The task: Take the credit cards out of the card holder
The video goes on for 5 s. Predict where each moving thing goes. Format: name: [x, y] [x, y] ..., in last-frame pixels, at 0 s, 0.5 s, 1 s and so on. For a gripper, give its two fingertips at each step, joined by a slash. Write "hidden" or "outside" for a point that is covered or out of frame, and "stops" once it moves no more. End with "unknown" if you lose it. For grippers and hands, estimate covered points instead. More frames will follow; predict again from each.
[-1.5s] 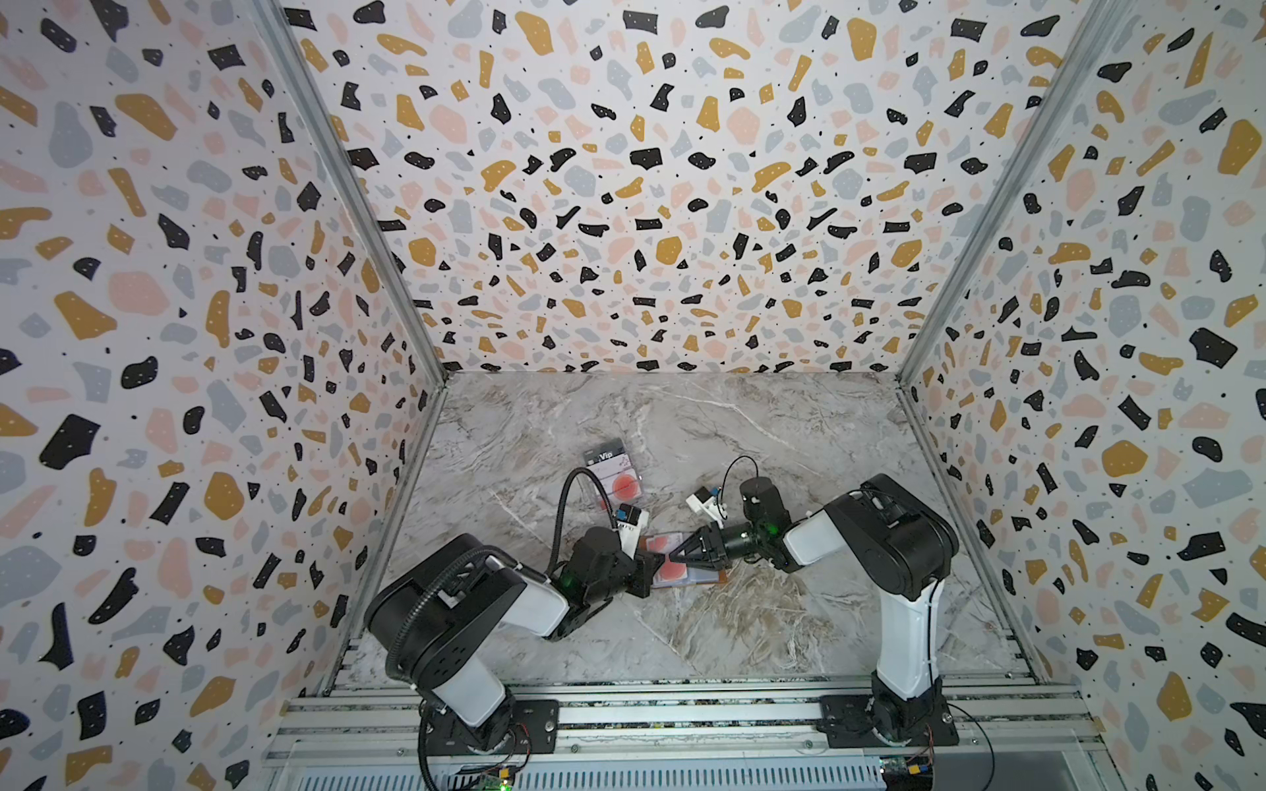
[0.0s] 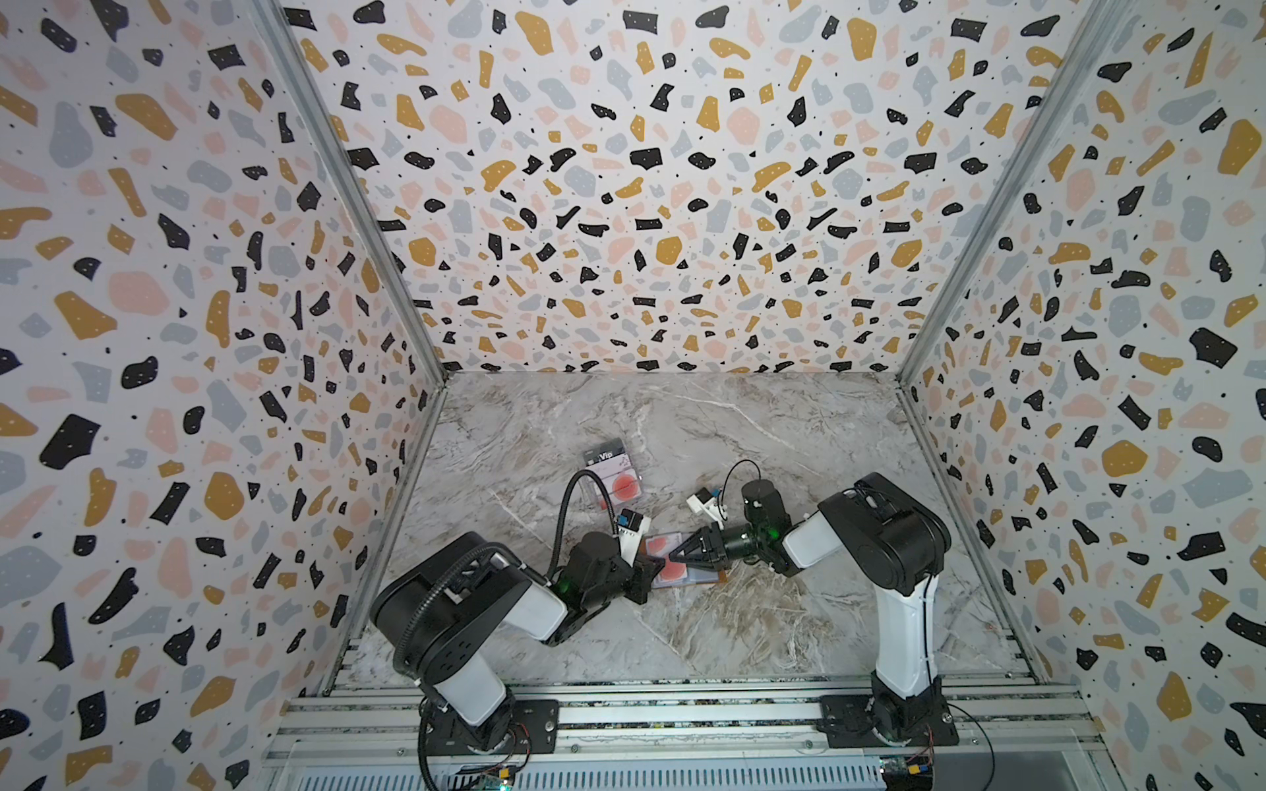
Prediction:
white card with red circle: [671, 560] [673, 559] [676, 558] [678, 558] [691, 549] [704, 540] [716, 526] [700, 538] [696, 548] [693, 551] [692, 525]
robot's left gripper: [663, 563]/[663, 563] [661, 563]/[661, 563] [659, 564]/[659, 564] [659, 564]/[659, 564] [659, 564]/[659, 564] [657, 563]/[657, 563] [663, 516]/[679, 524] [665, 513]/[679, 528] [673, 532]/[679, 542] [681, 548]/[681, 548] [678, 514]/[678, 514]
robot's right gripper: [670, 558]/[673, 562] [672, 556]/[674, 560] [678, 555]/[680, 559] [683, 555]/[685, 558] [693, 555]/[693, 555] [708, 542]/[708, 542] [722, 531]/[722, 531] [707, 542]/[707, 542] [696, 555]/[696, 555] [695, 554]/[695, 554] [722, 531]/[725, 505]

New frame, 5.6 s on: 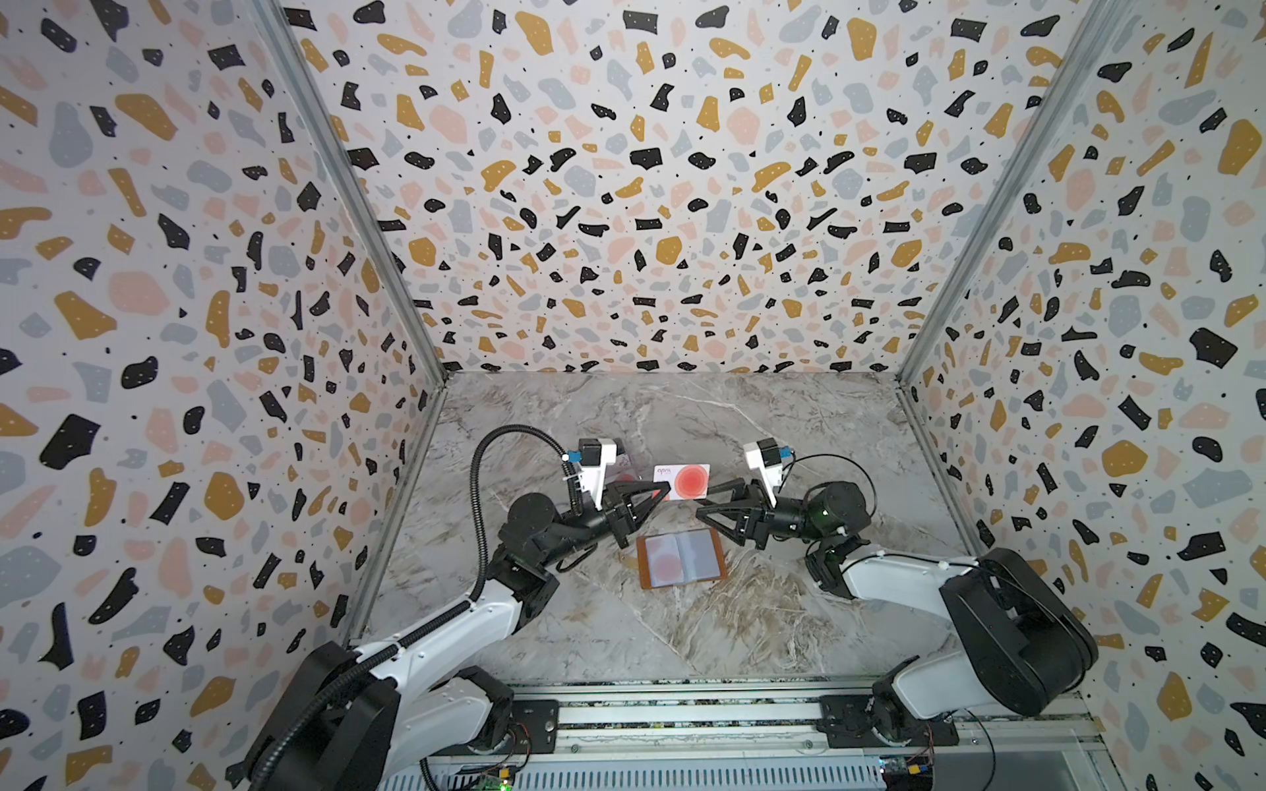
white card with red circle: [680, 481] [675, 479] [671, 477] [671, 479] [678, 484] [688, 491] [686, 525] [679, 540] [678, 540] [671, 531] [642, 504]
robot's left gripper: [666, 483]/[667, 483] [660, 485]/[660, 485] [658, 481]/[658, 481] [658, 485]/[658, 485] [655, 486]/[661, 492] [644, 458]/[666, 480] [658, 516]/[668, 542] [666, 535]/[669, 545] [668, 541]/[669, 546] [667, 539]/[667, 539] [635, 500]/[635, 500]
robot's right gripper: [698, 508]/[696, 494] [685, 493]/[684, 490] [685, 489]/[685, 488] [688, 486]/[686, 484] [690, 482]/[690, 482] [707, 493]/[707, 493] [699, 532]/[699, 532] [692, 547]/[692, 547] [692, 544]/[692, 544] [695, 546]/[694, 522] [706, 532]/[718, 502]

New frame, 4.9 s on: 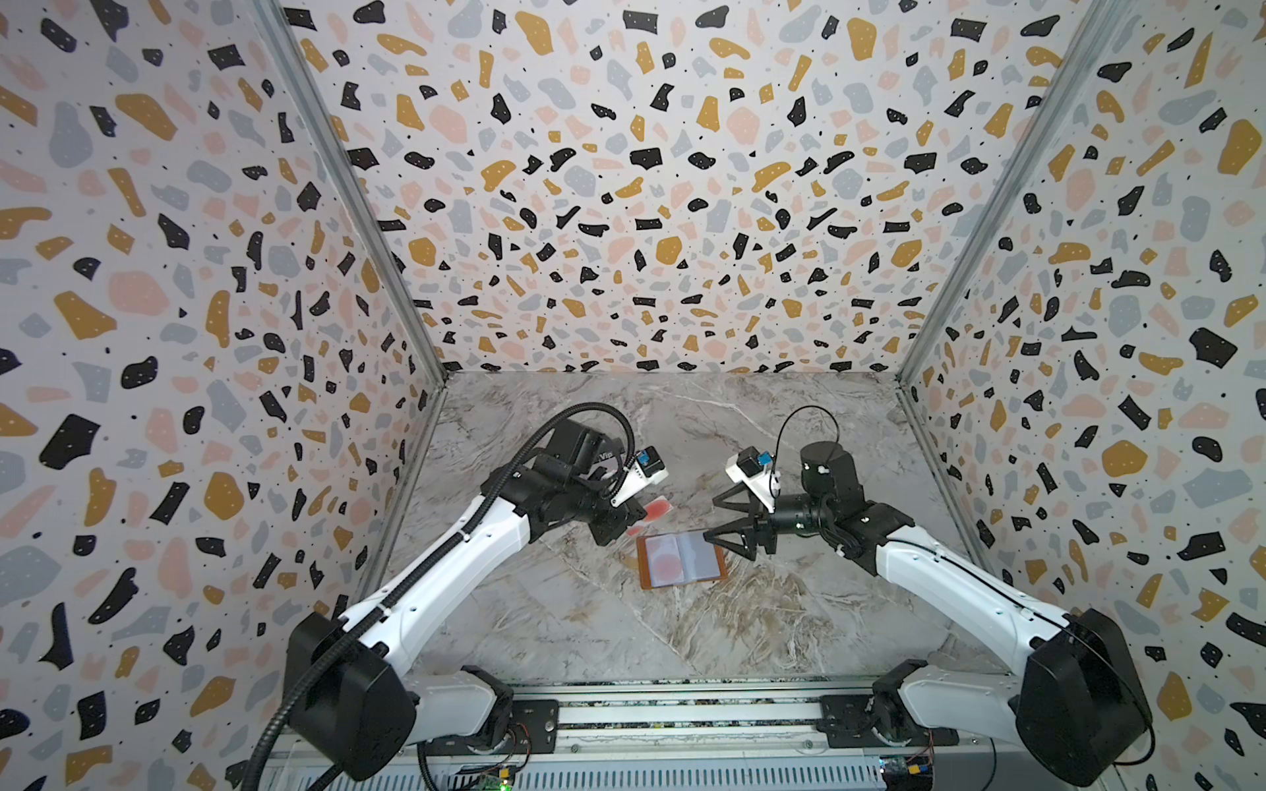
white card with red circle: [651, 510] [619, 486] stops
robot's left gripper: [642, 513]/[642, 514] [617, 476]/[617, 476] [616, 471]/[616, 471] [617, 481]/[617, 481] [617, 479]/[617, 479] stops

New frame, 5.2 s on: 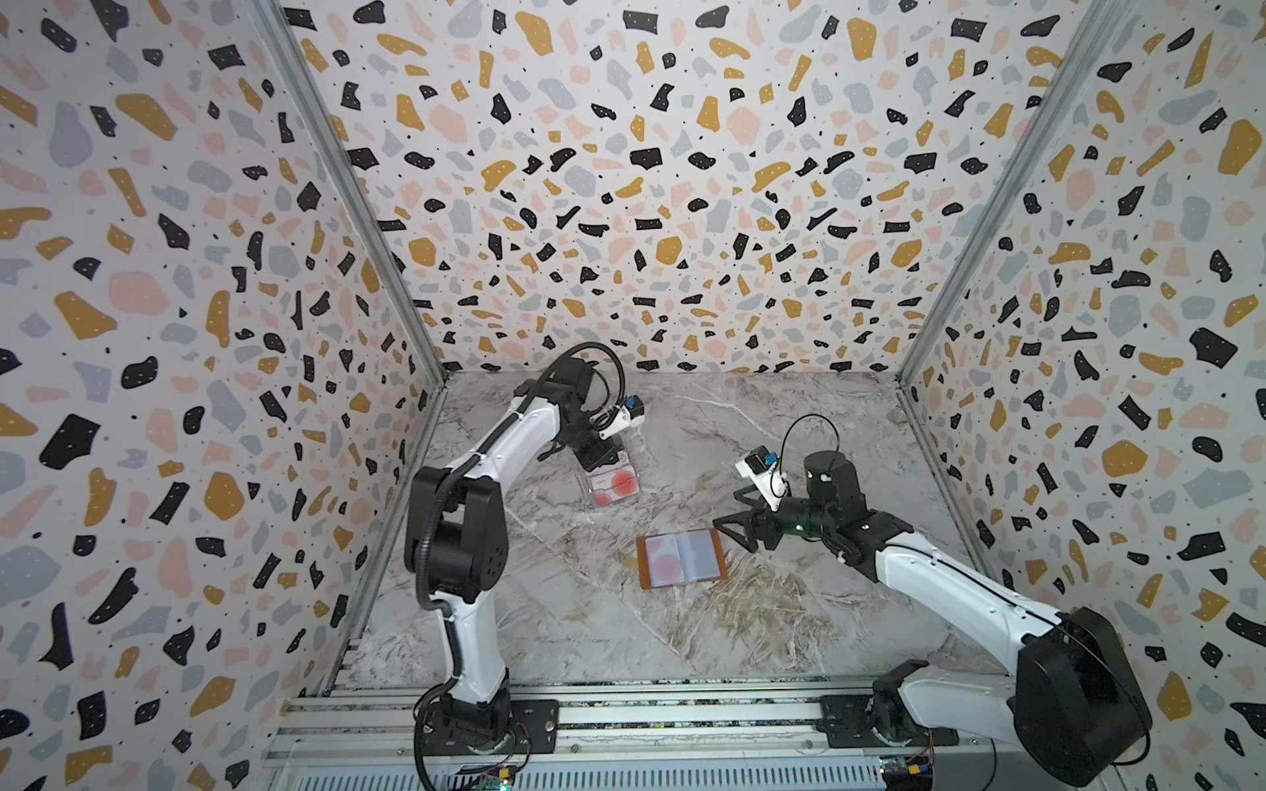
robot's left gripper: [613, 456]/[616, 461] [616, 474]/[622, 481] [642, 544]/[645, 547] [629, 555]/[630, 556] stops
robot's right gripper: [715, 522]/[735, 497] [715, 518]/[737, 499] [701, 522]/[727, 504] [677, 535]/[703, 514] [652, 550]/[679, 526] [649, 563]/[672, 539] [654, 567]/[677, 543] [661, 560]/[681, 541] [677, 553]/[696, 535] [691, 547]/[710, 531] [667, 563]/[693, 538]

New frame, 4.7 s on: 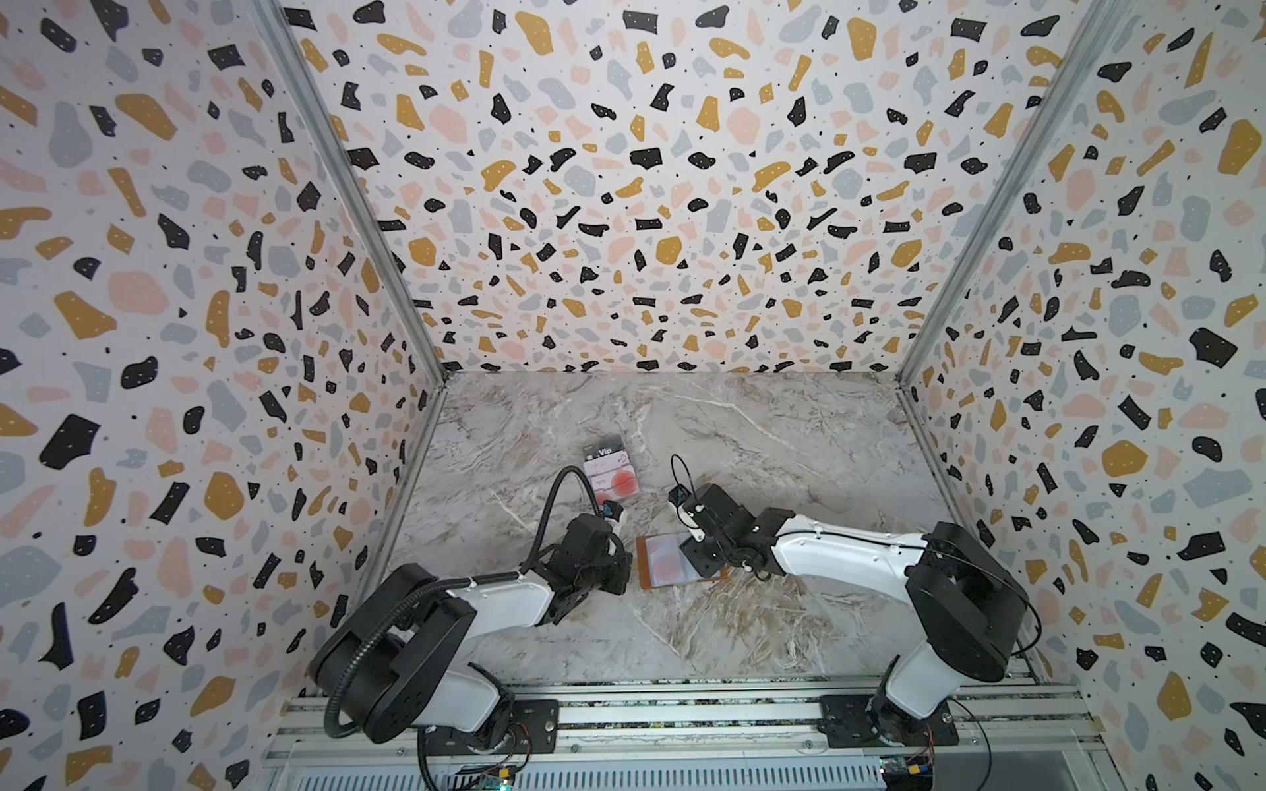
robot's right gripper: [687, 552]/[706, 536] [655, 578]/[680, 549] [655, 583]/[677, 558] [656, 576]/[675, 555] [665, 568]/[681, 551] [667, 570]/[687, 549] [652, 575]/[677, 548] [657, 577]/[679, 553] [663, 570]/[682, 551] [683, 556]/[703, 539] [700, 556]/[720, 540]

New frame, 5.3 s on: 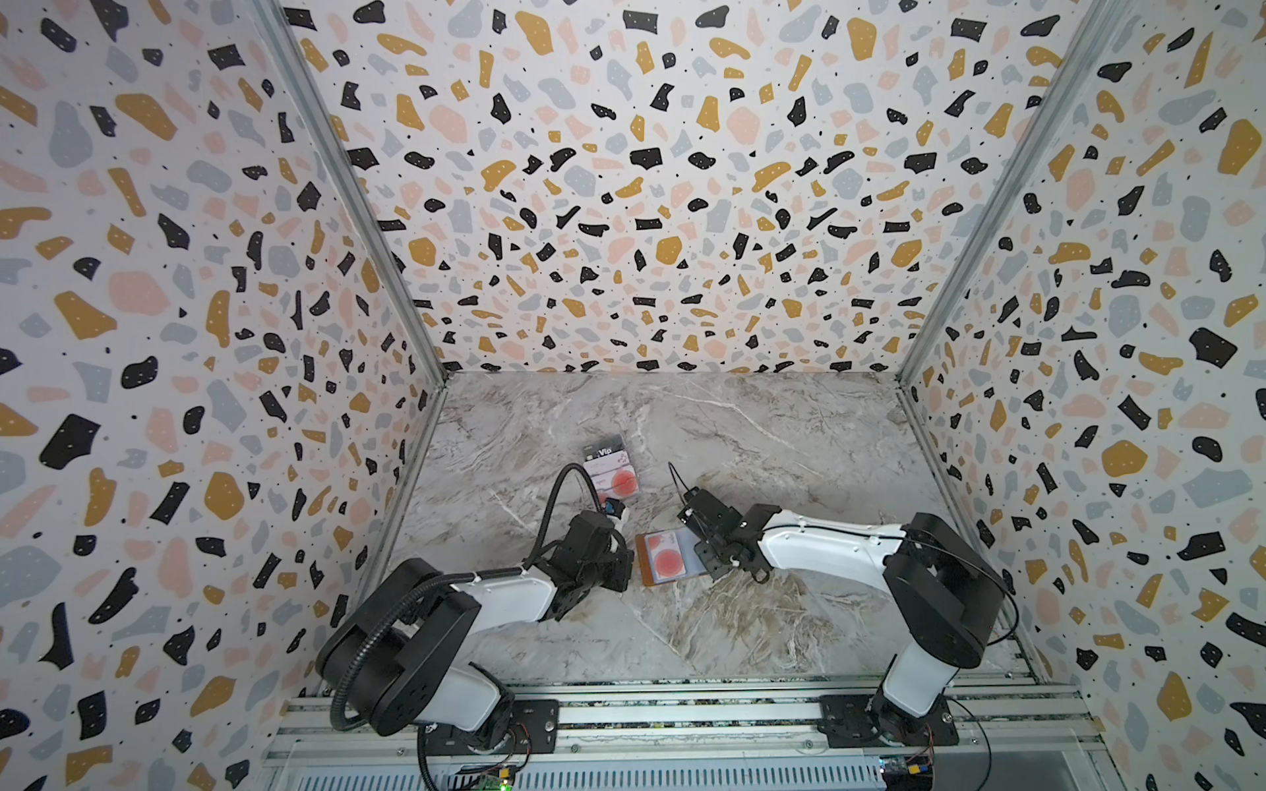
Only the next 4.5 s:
robot's left gripper: [627, 558]/[627, 558] [639, 552]/[640, 552] [662, 552]/[662, 552] [660, 558]/[660, 558] [657, 557]/[657, 557] stops
robot's right gripper: [712, 553]/[733, 539] [679, 543]/[695, 535] [667, 554]/[681, 548] stops

